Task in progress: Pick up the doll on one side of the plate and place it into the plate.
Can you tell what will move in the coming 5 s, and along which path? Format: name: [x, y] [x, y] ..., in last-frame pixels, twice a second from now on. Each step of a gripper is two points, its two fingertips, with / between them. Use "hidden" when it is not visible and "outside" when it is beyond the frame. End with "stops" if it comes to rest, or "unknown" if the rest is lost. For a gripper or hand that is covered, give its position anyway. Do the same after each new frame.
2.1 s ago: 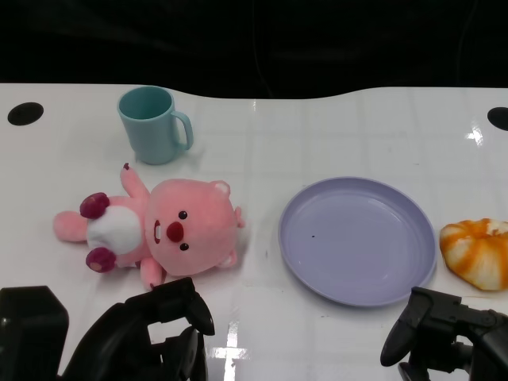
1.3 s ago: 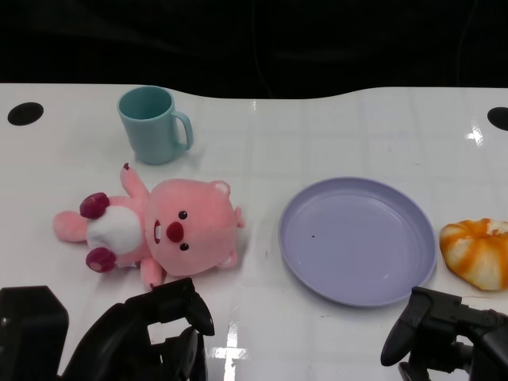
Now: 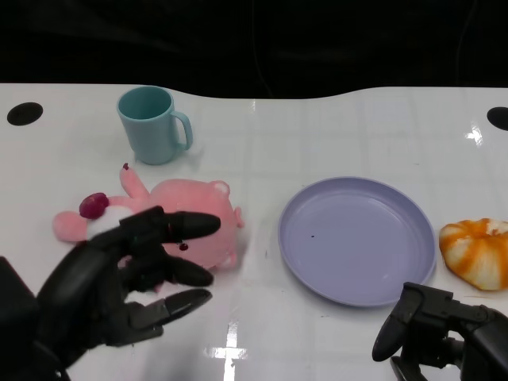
pink plush doll: [156, 227] [156, 227] [156, 227] [156, 227] [157, 227] [159, 226] [160, 226] [162, 226] [163, 228] [171, 223] [207, 208]
left gripper: [211, 294]/[220, 224] [186, 271]/[193, 166] [172, 268]/[179, 170] [159, 264]/[166, 173] [148, 261]/[155, 178] [148, 257]/[154, 188] [148, 254]/[154, 198] [145, 252]/[153, 207] [142, 254]/[154, 206] [154, 248]/[164, 194] [191, 234]/[200, 175]
right gripper: [392, 358]/[375, 360] [392, 358]/[375, 360] [391, 359]/[375, 360] [390, 359]/[375, 361] [390, 360]/[375, 361] [390, 361]/[375, 363] [390, 363]/[375, 365] [389, 365]/[374, 366] [387, 365]/[372, 367] [384, 365]/[369, 365] [382, 365]/[367, 366]

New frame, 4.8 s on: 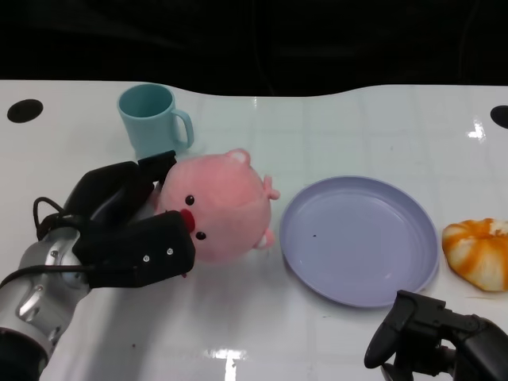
pink plush doll: [179, 214] [250, 199] [310, 203] [351, 221] [349, 229] stops
left gripper: [163, 240]/[172, 183] [234, 225]/[241, 164] [296, 229]/[301, 168] [340, 243]/[345, 183] [355, 246]/[367, 164] [355, 236]/[376, 138] [341, 239]/[357, 136] [313, 243]/[331, 164] [257, 253]/[282, 230] [221, 291]/[247, 292] [212, 316]/[231, 316]
right gripper: [383, 365]/[367, 366] [382, 366]/[367, 367] [377, 369]/[361, 370] [371, 373]/[355, 375] [371, 373]/[354, 375] [375, 373]/[358, 374] [382, 371]/[367, 372] [387, 369]/[372, 371] stops

